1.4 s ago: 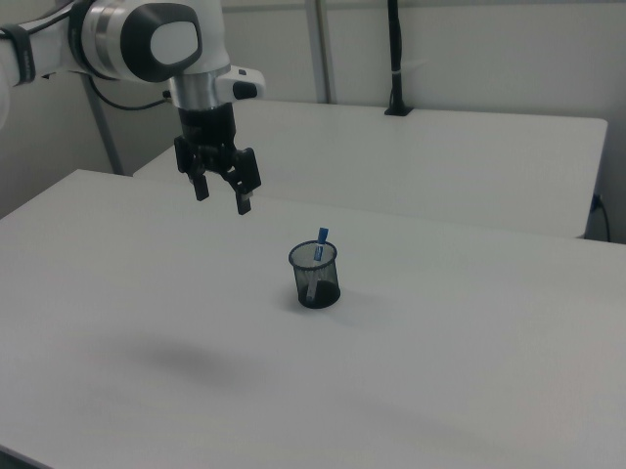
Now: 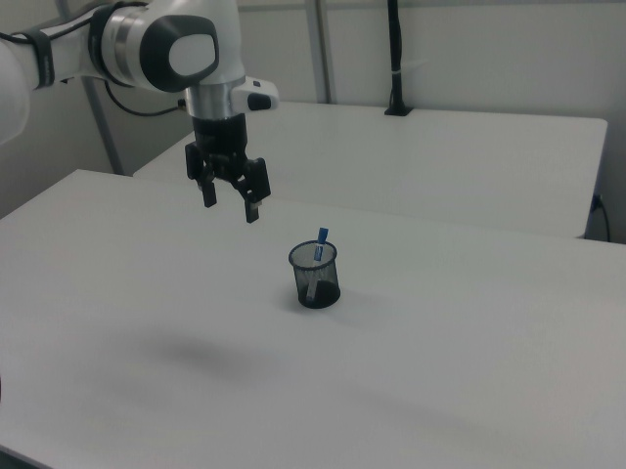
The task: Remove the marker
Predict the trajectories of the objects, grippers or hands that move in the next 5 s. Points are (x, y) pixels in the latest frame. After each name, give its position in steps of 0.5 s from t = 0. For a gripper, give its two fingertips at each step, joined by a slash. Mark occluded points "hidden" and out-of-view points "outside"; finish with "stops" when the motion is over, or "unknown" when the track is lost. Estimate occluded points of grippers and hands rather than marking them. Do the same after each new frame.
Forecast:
blue and white marker: (317, 264) (317, 264) (317, 264) (317, 264) (317, 264) (318, 264) (320, 259) (321, 250) (323, 242) (278, 229) (226, 215)
gripper: (253, 220)/(215, 206) (282, 214)/(245, 202) (328, 233)/(294, 224) (345, 233)/(317, 226) (335, 235)/(315, 231) (331, 232)/(322, 231) (337, 236)/(318, 233) (333, 241)/(323, 239) (333, 224)/(326, 223) (327, 150)/(319, 149) (247, 178)/(239, 176)

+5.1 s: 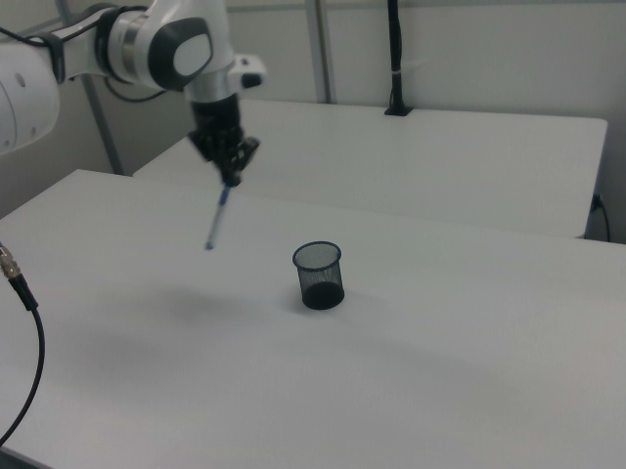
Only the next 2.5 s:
blue and white marker: (219, 213) (187, 276) (187, 305) (189, 308) (192, 309) (195, 310)
gripper: (235, 186)/(227, 184) (205, 254)/(197, 252) (207, 287)/(200, 285) (226, 292)/(211, 288) (241, 239)/(208, 231) (235, 199)/(198, 190)

